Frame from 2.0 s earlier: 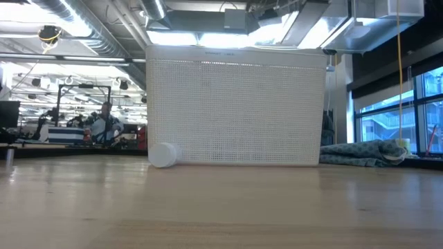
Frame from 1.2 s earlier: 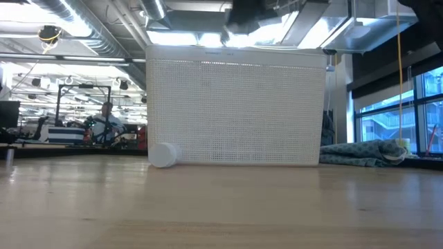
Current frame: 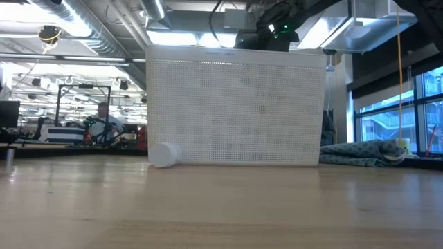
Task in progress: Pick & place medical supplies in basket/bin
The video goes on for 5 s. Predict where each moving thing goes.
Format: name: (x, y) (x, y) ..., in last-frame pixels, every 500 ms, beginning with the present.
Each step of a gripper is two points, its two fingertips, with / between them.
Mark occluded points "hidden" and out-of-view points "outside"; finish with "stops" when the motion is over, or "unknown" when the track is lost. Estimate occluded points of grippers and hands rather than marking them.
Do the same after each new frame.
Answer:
robot's left gripper: outside outside outside outside outside outside outside outside (125, 22)/(120, 13) (128, 37)/(124, 30) (125, 38)/(120, 30)
robot's right gripper: (261, 120)/(265, 122) (257, 117)/(262, 119) (243, 104)/(247, 107) (244, 125)/(247, 126) (246, 132)/(250, 133) (244, 133)/(248, 135) (226, 100)/(234, 105) (195, 15)/(209, 29) outside (156, 33)/(192, 58) (154, 95)/(196, 111)

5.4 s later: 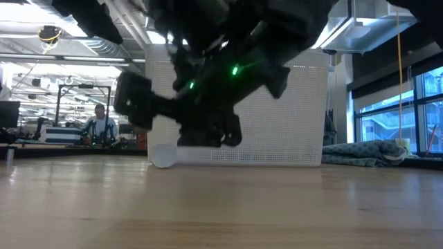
white pill bottle: (165, 155) (165, 155) (165, 155) (152, 103) (139, 51) (132, 19) hidden hidden hidden hidden hidden
robot's left gripper: (121, 43)/(116, 36) (119, 46)/(114, 39) (119, 46)/(114, 39) (119, 46)/(114, 39) (117, 46)/(112, 40) outside outside outside outside outside outside
robot's right gripper: (138, 128)/(178, 139) (147, 151)/(183, 157) (152, 161)/(186, 163) (154, 162)/(172, 163) (113, 92)/(133, 95) outside/(183, 8) outside outside outside outside outside

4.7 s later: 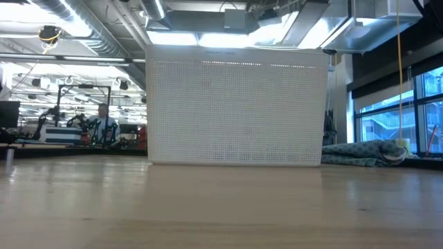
robot's left gripper: outside outside outside outside outside outside (131, 10)/(137, 1) (126, 21)/(135, 14) (126, 25)/(135, 18) stops
robot's right gripper: outside outside outside outside outside outside (236, 49)/(243, 53) (233, 95)/(238, 97) (217, 120)/(224, 122) (222, 130)/(229, 131) (222, 132)/(230, 134)

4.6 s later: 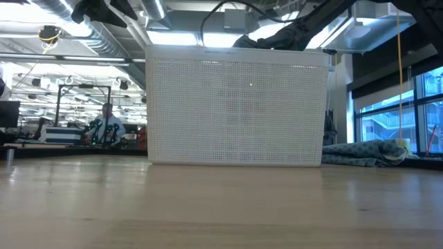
robot's left gripper: (127, 27)/(136, 20) (130, 27)/(138, 19) (134, 26)/(141, 17) (126, 2)/outside (106, 24)/(105, 9) (118, 44)/(117, 31) (124, 61)/(120, 47) (124, 71)/(121, 59) stops
robot's right gripper: (222, 130)/(229, 132) (221, 132)/(231, 134) (218, 80)/(230, 90) outside outside outside/(347, 6) outside/(358, 24) (388, 14)/(357, 41) (387, 25)/(356, 47) stops

